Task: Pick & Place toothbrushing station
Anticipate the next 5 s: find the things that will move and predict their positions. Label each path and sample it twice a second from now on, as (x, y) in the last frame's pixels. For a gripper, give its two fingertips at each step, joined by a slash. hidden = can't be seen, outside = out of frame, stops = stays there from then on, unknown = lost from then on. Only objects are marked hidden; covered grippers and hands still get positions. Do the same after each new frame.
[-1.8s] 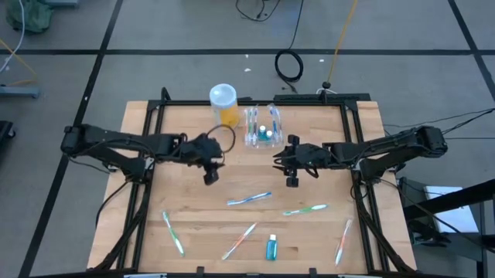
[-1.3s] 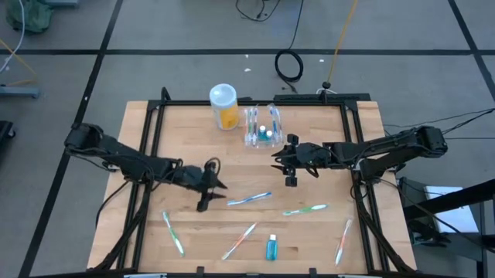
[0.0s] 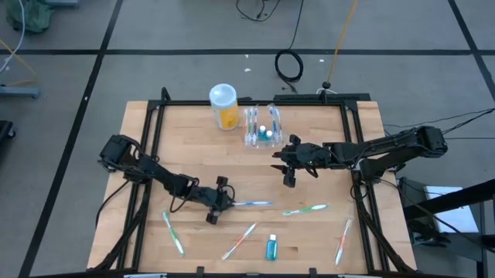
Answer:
blue toothbrush: (250, 203) (246, 172) (241, 142) (237, 126) (243, 126) (250, 127) (254, 127) stops
robot's left gripper: (234, 202)/(233, 205) (238, 186)/(238, 187) (232, 146)/(232, 146) (226, 131)/(226, 131) (237, 132)/(236, 132) (250, 124)/(249, 125) (238, 112)/(238, 113) (217, 124)/(218, 126) (229, 158)/(229, 160) (235, 162)/(235, 164) (236, 162)/(236, 163)
robot's right gripper: (271, 165)/(272, 157) (271, 165)/(272, 157) (279, 171)/(280, 163) (281, 171)/(281, 163) (280, 171)/(280, 162) (279, 170)/(279, 162) (272, 167)/(272, 159) (266, 157)/(266, 148) (266, 164)/(266, 155) (257, 183)/(254, 174) (251, 181)/(248, 172)

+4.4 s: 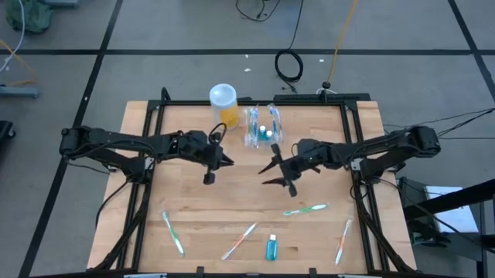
small blue mouthwash bottle: (271, 248) (271, 248) (271, 248) (271, 248) (271, 248) (270, 248) (266, 246) (265, 245) (266, 232) (267, 211) (268, 173)
robot's left gripper: (234, 163)/(233, 165) (237, 161)/(236, 163) (239, 166)/(238, 168) (239, 168)/(239, 169) (239, 172)/(239, 173) stops
robot's right gripper: (262, 182)/(259, 174) (248, 173)/(247, 164) (272, 223)/(263, 214) (278, 241)/(268, 231) (275, 247)/(264, 240) (274, 246)/(266, 240) (271, 244)/(266, 241) (271, 242)/(266, 238) (272, 239)/(267, 235) (271, 232)/(267, 229) (279, 162)/(277, 158)

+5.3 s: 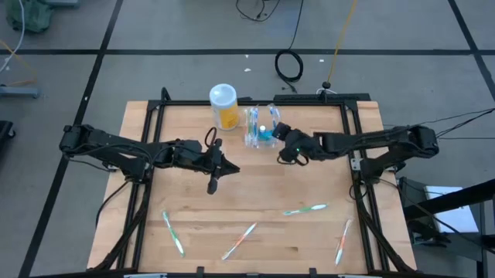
green toothbrush: (306, 209) (306, 209) (306, 209) (306, 209) (306, 209) (306, 209) (305, 209) (303, 208) (293, 201) (281, 151) (277, 123)
robot's right gripper: (280, 130)/(277, 128) (274, 126)/(271, 125) (274, 131)/(271, 130) (276, 134)/(273, 132) (273, 133)/(268, 129) (268, 162)/(266, 155) (292, 219)/(291, 211) (294, 216)/(293, 208) (286, 207)/(286, 207) (280, 137)/(281, 137) (277, 114)/(277, 114)

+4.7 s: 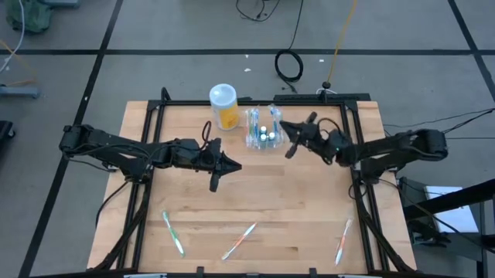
green toothbrush: (173, 234) (173, 234) (173, 234) (173, 234) (173, 234) (173, 234) (173, 234) (173, 234) (174, 232) (172, 231) (183, 224)
robot's left gripper: (242, 167)/(242, 168) (242, 166)/(242, 168) (241, 167)/(241, 169) (241, 167)/(241, 169) (241, 170)/(241, 171) (239, 193)/(238, 195) (202, 217)/(203, 218) (175, 232)/(177, 232) (159, 219)/(166, 222) (165, 214)/(171, 217) (185, 209)/(185, 209)
robot's right gripper: (280, 122)/(280, 122) (276, 114)/(276, 114) (280, 117)/(280, 117) (283, 118)/(284, 117) (282, 118)/(286, 114) (283, 121)/(287, 116) (281, 128)/(285, 123) (280, 133)/(283, 128) (279, 137)/(282, 132) stops

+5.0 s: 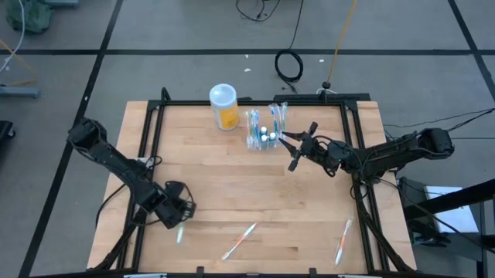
green toothbrush: (183, 224) (219, 170) (241, 140) (251, 129) stops
robot's left gripper: (185, 209)/(185, 209) (218, 158)/(219, 158) (246, 122)/(246, 123) (251, 128)/(252, 129) (247, 128)/(252, 131) (245, 155)/(249, 163) (240, 207)/(239, 214) (238, 212)/(237, 219) (240, 207)/(239, 214) (241, 203)/(241, 210) (241, 203)/(241, 210)
robot's right gripper: (279, 137)/(282, 133) (279, 137)/(282, 133) (279, 137)/(282, 133) (279, 137)/(282, 133) (279, 137)/(282, 133) (279, 138)/(282, 133) (275, 148)/(277, 143) (278, 187)/(278, 182) (281, 215)/(279, 211) (321, 215)/(322, 212) (337, 226)/(343, 224)

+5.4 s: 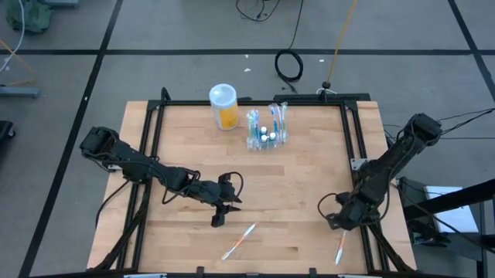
orange toothbrush: (343, 242) (349, 245) (324, 226) (296, 206) (289, 158) (285, 142) (282, 131) stops
robot's left gripper: (241, 203)/(241, 210) (241, 203)/(241, 210) (242, 203)/(241, 210) (242, 202)/(241, 209) (243, 202)/(242, 209) (245, 201)/(244, 209) (246, 200)/(245, 207) (246, 200)/(246, 207) (242, 220)/(241, 227) (233, 245)/(232, 252) (234, 253)/(233, 259)
robot's right gripper: (347, 230)/(354, 229) (347, 223)/(352, 221) (331, 221)/(333, 220) (296, 194)/(296, 193) (297, 121)/(298, 119) (293, 113)/(294, 112) (285, 123)/(285, 123) (282, 128)/(285, 125) (283, 124)/(287, 119) (282, 130)/(286, 125) (282, 130)/(286, 126)

